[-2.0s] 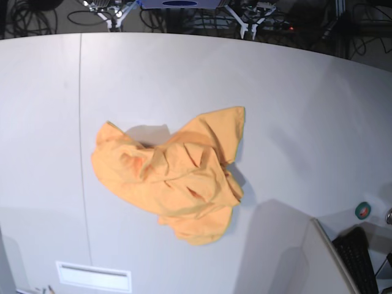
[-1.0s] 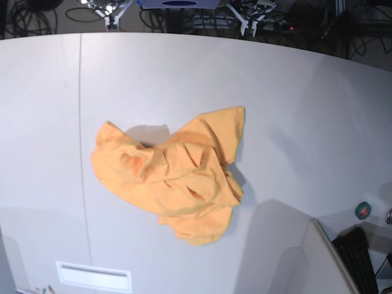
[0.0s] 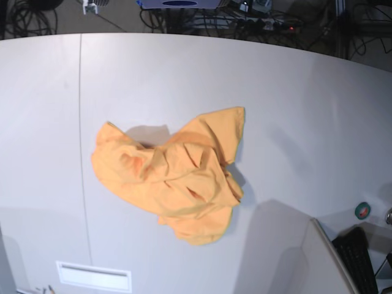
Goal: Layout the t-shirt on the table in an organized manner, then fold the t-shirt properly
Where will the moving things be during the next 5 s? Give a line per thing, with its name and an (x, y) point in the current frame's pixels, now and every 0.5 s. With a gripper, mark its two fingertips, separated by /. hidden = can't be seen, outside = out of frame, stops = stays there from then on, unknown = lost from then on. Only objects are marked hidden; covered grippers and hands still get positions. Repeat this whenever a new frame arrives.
orange t-shirt: (177, 173) (177, 173) (177, 173) (177, 173) (177, 173) (177, 173) (177, 173) (177, 173) (173, 169) (166, 161) (163, 159)
robot's left gripper: outside (286, 2)/(286, 2) (298, 82)/(298, 82) (304, 108)/(299, 110) (314, 114)/(308, 116) (322, 114)/(304, 121) (327, 116)/(309, 122) (287, 128)/(264, 124) (250, 146)/(229, 138) (255, 124)/(233, 116) (301, 119)/(277, 115)
robot's right gripper: outside (91, 14)/(91, 14) (114, 105)/(113, 105) (189, 140)/(161, 156) (214, 166)/(190, 180) (191, 173)/(167, 179) (184, 170)/(182, 170) (159, 176)/(156, 176) (85, 194)/(82, 193) (51, 175)/(48, 174) (94, 172)/(65, 173)

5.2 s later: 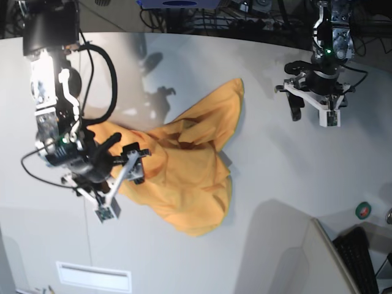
orange t-shirt: (162, 159) (162, 159) (162, 159) (160, 158) (158, 158) (157, 158) (159, 159) (140, 179) (123, 217) (105, 256) (121, 192)
robot's left gripper: (318, 118)/(296, 119) (328, 115)/(307, 119) (324, 113)/(302, 115) (286, 144)/(263, 138) (244, 178)/(225, 164) (214, 184)/(197, 170) (210, 180)/(209, 179) (192, 273)/(190, 271) outside (187, 291)/(186, 289) (193, 123)/(192, 122)
robot's right gripper: (139, 184)/(111, 190) (168, 185)/(142, 190) (161, 173)/(160, 173) (130, 165)/(129, 165) (125, 156)/(124, 156) (125, 156)/(124, 156) (105, 175)/(104, 176) (90, 254)/(89, 254) outside (32, 263)/(31, 263) (69, 134)/(68, 134)

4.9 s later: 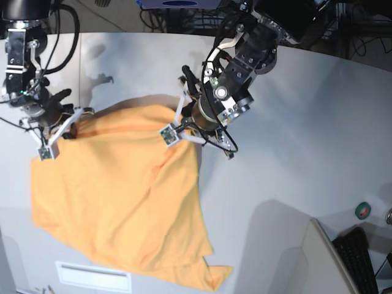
orange t-shirt: (121, 194) (118, 184) (112, 180) (111, 179) (111, 179) (111, 179) (111, 179) (114, 178) (130, 166) (139, 158) (147, 151)
robot's left gripper: (194, 133)/(193, 131) (241, 111)/(215, 84) (246, 184)/(245, 184) (211, 198)/(211, 198) (199, 183)/(198, 183) (295, 181)/(295, 181) (357, 115)/(357, 115) (360, 118)/(360, 118) (361, 130)/(361, 130) (326, 148)/(308, 156) (278, 185)/(251, 191)
robot's right gripper: (69, 142)/(68, 142) (66, 119)/(65, 119) (49, 117)/(48, 117) (41, 133)/(25, 131) (65, 157)/(50, 157) (141, 190)/(141, 190) (175, 191)/(175, 191) (183, 173)/(182, 173) (218, 135)/(218, 135) (225, 124)/(225, 124) (188, 143)/(187, 143)

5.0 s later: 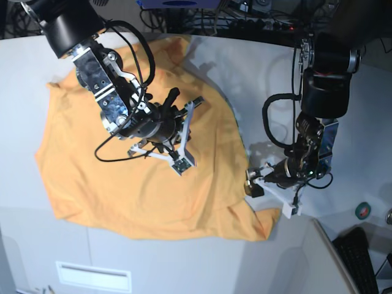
orange t-shirt: (147, 151) (147, 151) (147, 151) (153, 150) (167, 145) (168, 144) (168, 144) (163, 147) (158, 150) (148, 190) (139, 246)
robot's left gripper: (278, 185)/(251, 191) (257, 187)/(231, 190) (250, 186)/(249, 186) (270, 174)/(269, 174) (318, 140)/(317, 140) (316, 133)/(316, 133) (317, 133)/(317, 134) (317, 133)/(317, 133) (322, 154)/(321, 154) (280, 219)/(279, 219) outside
robot's right gripper: (188, 143)/(187, 143) (182, 137)/(181, 137) (138, 141)/(137, 141) (105, 129)/(104, 130) (73, 114)/(73, 114) (103, 91)/(89, 86) (112, 85)/(99, 78) (116, 83)/(114, 80) (50, 101)/(49, 101) (25, 162)/(24, 162) outside

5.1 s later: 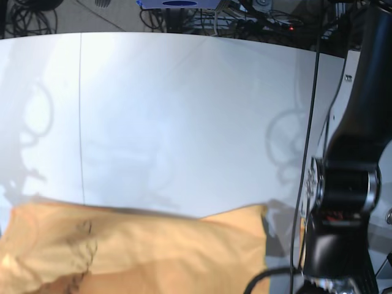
orange t-shirt: (138, 257) (118, 253) (136, 192) (138, 202) (138, 201) (138, 201) (138, 198) (139, 192) (142, 180) (144, 171) (145, 167)
robot's left gripper: outside outside (245, 194)/(245, 194) (245, 179)/(245, 179) (246, 155)/(245, 155) (246, 157)/(246, 157) (246, 155)/(245, 155) (263, 133)/(263, 133) (264, 118)/(264, 118) (264, 110)/(264, 110) (264, 103)/(263, 103)
robot's right gripper: outside outside (16, 160)/(16, 159) (19, 175)/(19, 175) (18, 164)/(10, 159) (29, 139)/(13, 129) (35, 124)/(35, 124) (28, 93)/(27, 93) (39, 76)/(38, 75) (38, 71)/(37, 71) (38, 66)/(37, 66)

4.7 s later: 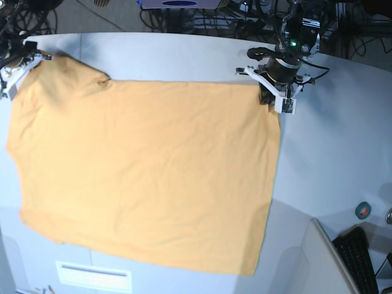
orange t-shirt: (145, 168) (146, 166) (150, 158) stops
robot's left gripper: (264, 103)/(263, 103) (268, 101)/(268, 101) (310, 74)/(289, 82) (296, 71)/(272, 79) (280, 76)/(271, 79) (279, 76)/(275, 77) (295, 71)/(274, 77) (284, 73)/(264, 78) (291, 69)/(272, 75) (280, 54)/(263, 55) (277, 59)/(265, 64)

